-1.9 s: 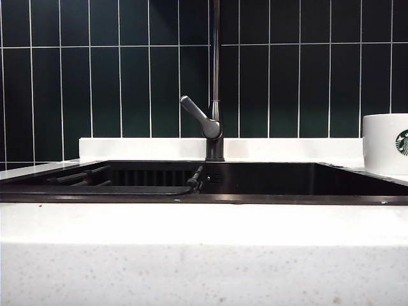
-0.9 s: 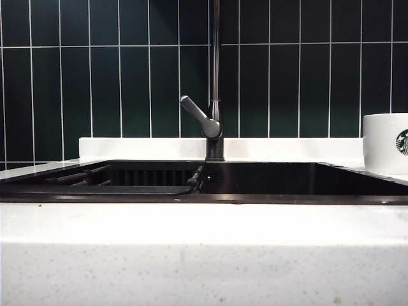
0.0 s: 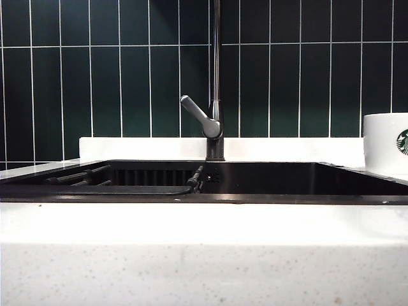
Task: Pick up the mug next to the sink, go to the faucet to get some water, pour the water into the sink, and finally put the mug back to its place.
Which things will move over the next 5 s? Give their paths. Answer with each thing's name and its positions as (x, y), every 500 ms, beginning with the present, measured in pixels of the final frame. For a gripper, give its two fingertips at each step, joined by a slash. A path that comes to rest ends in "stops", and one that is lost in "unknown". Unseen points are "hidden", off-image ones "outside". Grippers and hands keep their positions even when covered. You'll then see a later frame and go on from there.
robot's left gripper: outside (35, 53)/(40, 52) (63, 93)/(68, 93) (65, 81)/(74, 80) (74, 94)/(82, 93) (78, 104)/(85, 102) (80, 104)/(87, 103) (80, 103)/(87, 102) (80, 103)/(87, 102) (80, 103)/(87, 102) (84, 102)/(90, 100)

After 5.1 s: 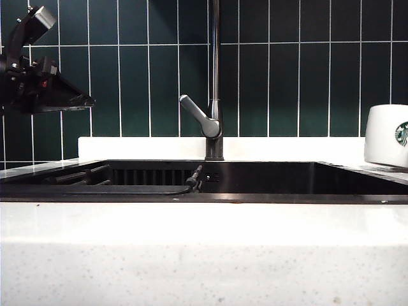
white Starbucks mug: (395, 136) (375, 97) (289, 58) (245, 37) (227, 35) (221, 30) (216, 33) (217, 40) (218, 46) (218, 52) (220, 57)
robot's left gripper: (84, 102)/(90, 100) (87, 100)/(93, 98) (132, 98)/(137, 95) (160, 106)/(164, 104) (183, 101)/(186, 99) (194, 94)/(197, 92) (197, 91)/(199, 87) (196, 92)/(199, 89) (197, 94)/(199, 91) stops
robot's right gripper: outside outside (317, 73)/(319, 74) (269, 54)/(271, 55) (256, 54)/(258, 55) (243, 49)/(245, 50) (243, 51)/(246, 52) (244, 53)/(247, 54) (246, 57)/(248, 57) (247, 58)/(250, 59) (250, 59)/(252, 60)

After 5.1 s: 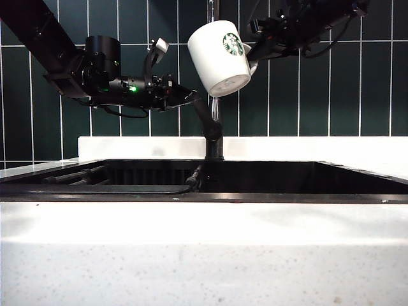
white Starbucks mug: (221, 59) (225, 59) (240, 71) (262, 91) (292, 98) (297, 88) (288, 95) (283, 101) (279, 101) (314, 100) (352, 113)
robot's left gripper: (195, 95)/(199, 94) (188, 91)/(193, 89) (158, 17)/(159, 16) (135, 15)/(135, 15) (105, 33)/(105, 33) (69, 26)/(69, 26) (37, 37)/(37, 36) (10, 54)/(10, 53) outside outside outside
robot's right gripper: (252, 57)/(254, 58) (254, 54)/(257, 54) (267, 57)/(269, 56) (281, 62)/(283, 61) (296, 67)/(297, 65) (290, 55)/(289, 52) (276, 67)/(275, 64) (267, 67)/(266, 64) (284, 71)/(284, 68) (345, 84)/(348, 83) outside

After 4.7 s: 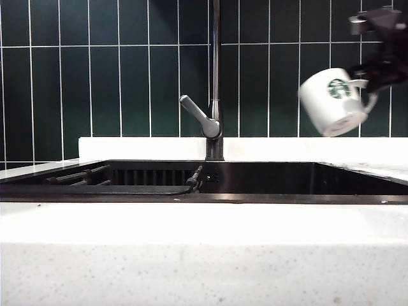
white Starbucks mug: (335, 103) (367, 123) (383, 133) (386, 134) (391, 139) (394, 142) (400, 139) (404, 142) stops
robot's right gripper: (374, 89)/(377, 88) outside outside outside outside outside outside outside outside outside outside

